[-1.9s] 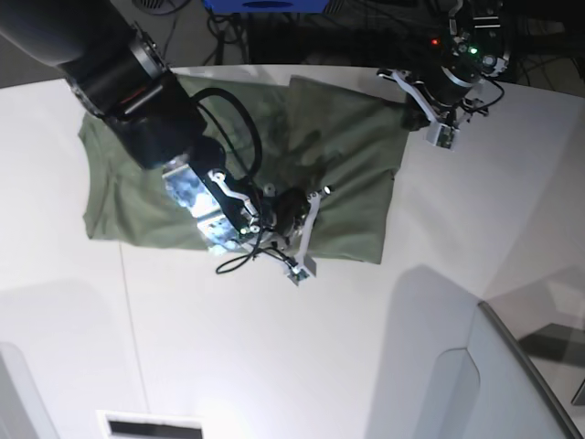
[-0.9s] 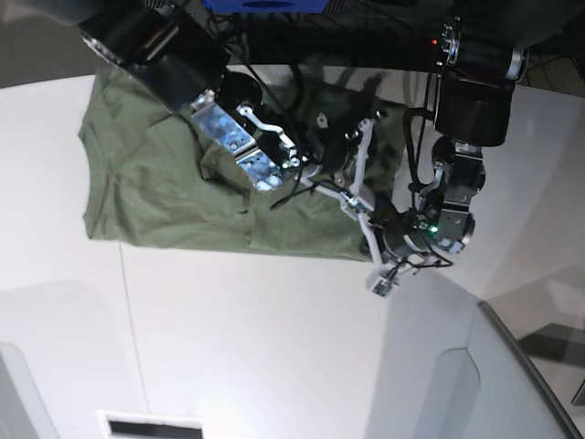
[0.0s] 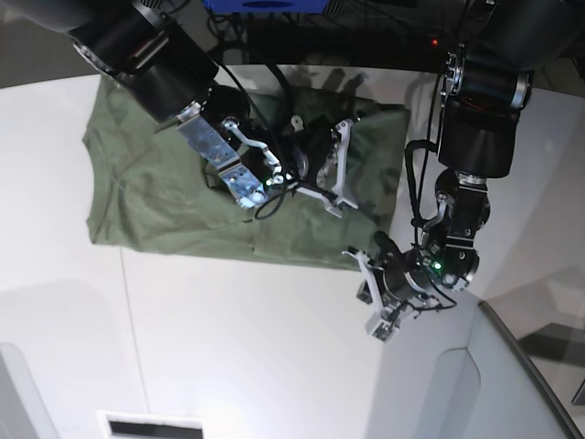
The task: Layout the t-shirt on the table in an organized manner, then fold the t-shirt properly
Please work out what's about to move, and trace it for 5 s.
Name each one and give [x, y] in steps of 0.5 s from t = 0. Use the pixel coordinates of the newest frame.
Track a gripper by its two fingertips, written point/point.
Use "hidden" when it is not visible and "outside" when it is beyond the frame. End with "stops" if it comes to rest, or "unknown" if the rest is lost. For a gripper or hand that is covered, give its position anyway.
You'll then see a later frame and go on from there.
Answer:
robot's left gripper: [364, 293]/[363, 293] [452, 253]/[451, 253] [508, 161]/[508, 161] [511, 161]/[511, 161] [511, 161]/[511, 161] [509, 155]/[509, 155] stops
robot's right gripper: [349, 139]/[349, 139] [289, 143]/[264, 151] [292, 142]/[267, 147] [296, 154]/[272, 159] [309, 152]/[291, 155] [296, 149]/[294, 149] [315, 149]/[292, 153] [294, 149]/[287, 150] [294, 150]/[292, 150] [303, 168]/[302, 168] [301, 160]/[281, 158]

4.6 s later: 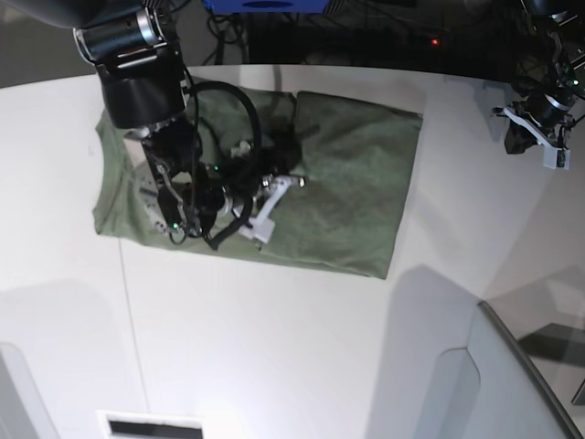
robot's left gripper: [511, 152]/[511, 152] [511, 151]/[510, 151] [500, 157]/[500, 157] [368, 198]/[367, 197] [454, 182]/[453, 182] [445, 161]/[445, 160] [401, 176]/[401, 176] [388, 167]/[387, 167] [388, 169]/[388, 168] [396, 171]/[395, 171] [377, 177]/[376, 177]
robot's right gripper: [299, 157]/[298, 157] [303, 167]/[284, 166] [168, 200]/[150, 196] [163, 147]/[162, 146] [97, 189]/[62, 165] [127, 157]/[90, 149] [166, 162]/[128, 160] [170, 171]/[133, 168] [181, 185]/[149, 182] [148, 172]/[145, 172] [139, 178]/[138, 178]

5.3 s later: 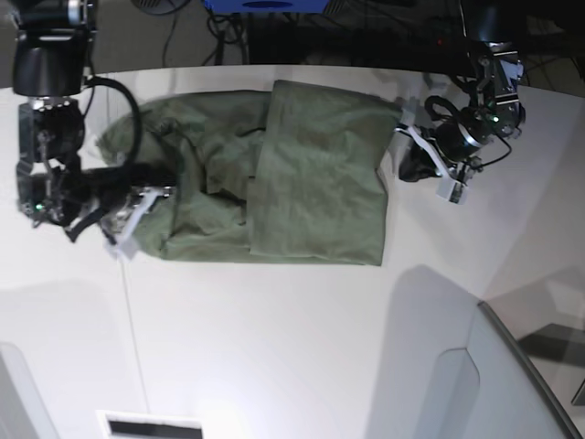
green t-shirt: [259, 175] [273, 171] [287, 168] [294, 167] [297, 168] [298, 168] [299, 168] [310, 166] [314, 165] stops
robot's left gripper: [404, 176]/[403, 176] [352, 187]/[352, 187] [348, 181]/[348, 181] [349, 175]/[349, 175] [382, 186]/[382, 186] [404, 177]/[404, 177] [520, 133]/[520, 133] [539, 126]/[539, 126] [538, 127]/[538, 127] [536, 127]/[536, 127] [481, 148]/[480, 148]
robot's right gripper: [177, 190]/[176, 190] [225, 198]/[223, 198] [292, 199]/[291, 199] [306, 208]/[305, 208] [310, 204]/[309, 203] [310, 191]/[309, 191] [332, 199]/[307, 187] [411, 180]/[383, 177] [403, 173]/[373, 165] [328, 178]/[314, 174] [248, 164]/[247, 164]

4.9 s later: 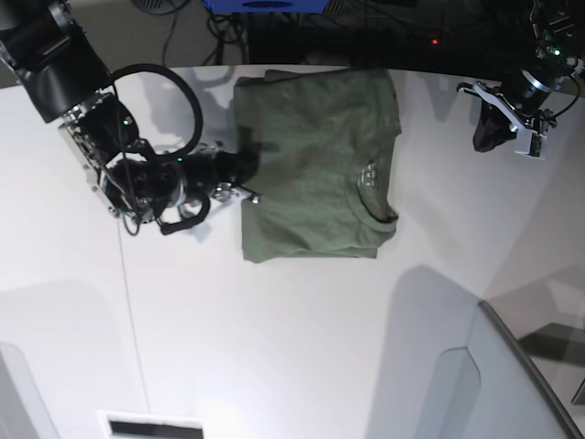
green t-shirt: [315, 164] [315, 164] [313, 163] [312, 163] [312, 163] [311, 162] [309, 162] [318, 164] [330, 169] [330, 178] [310, 184]
robot's left gripper: [481, 148]/[481, 148] [487, 144]/[486, 144] [500, 143]/[500, 143] [501, 140]/[501, 140] [493, 172]/[485, 171] [425, 162]/[383, 158] [369, 168]/[330, 159] [338, 156]/[335, 155] [365, 184]/[363, 181] [369, 213]/[369, 209] [316, 228]/[317, 223]
robot's right gripper: [257, 169]/[257, 169] [315, 211]/[315, 211] [264, 233]/[264, 233] [262, 251]/[262, 251] [191, 226]/[190, 226] [170, 201]/[170, 201] [170, 197]/[170, 197] [170, 187]/[169, 187] [162, 185]/[162, 185] [120, 183]/[120, 183] [115, 169]/[115, 168]

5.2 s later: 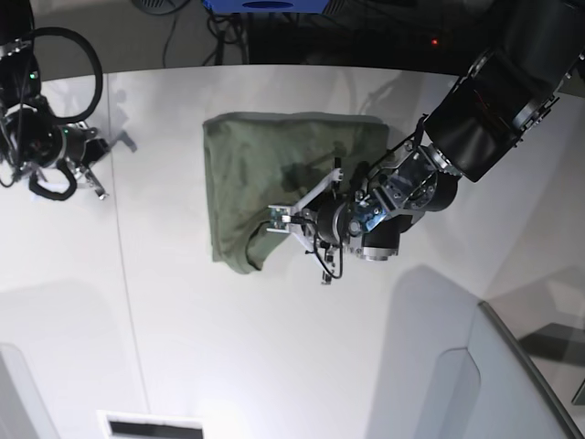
robot's left gripper: [305, 221]/[305, 217] [310, 208]/[310, 203] [310, 206]/[310, 202] [312, 236]/[314, 200] [318, 286]/[320, 246] [337, 291]/[337, 291] [363, 188]/[363, 187] [442, 159]/[441, 159] [425, 130]/[425, 130] [411, 125]/[411, 125] [362, 164]/[362, 164]
robot's right gripper: [105, 158]/[105, 158] [105, 157]/[105, 157] [105, 156]/[105, 155] [106, 151]/[106, 150] [106, 150]/[106, 150] [135, 177]/[134, 177] [235, 168]/[235, 167] [229, 157]/[228, 157] [227, 142]/[227, 141] [225, 129]/[225, 129] [266, 146]/[266, 146]

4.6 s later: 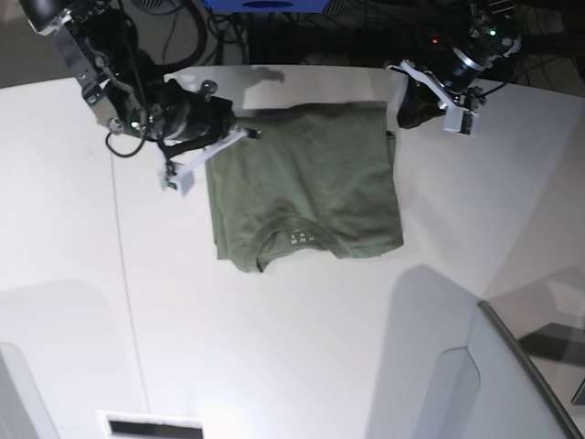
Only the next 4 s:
robot's left gripper: [402, 126]/[402, 126] [345, 171]/[345, 171] [348, 156]/[348, 155] [359, 124]/[359, 124] [367, 12]/[367, 12] outside [362, 24]/[362, 24] [356, 27]/[355, 27] [350, 26]/[350, 26]
robot's right gripper: [237, 131]/[236, 131] [253, 151]/[252, 151] [231, 145]/[230, 145] [179, 146]/[179, 146] [146, 23]/[146, 23] outside [150, 3]/[150, 3] [135, 1]/[134, 1] [126, 27]/[126, 27]

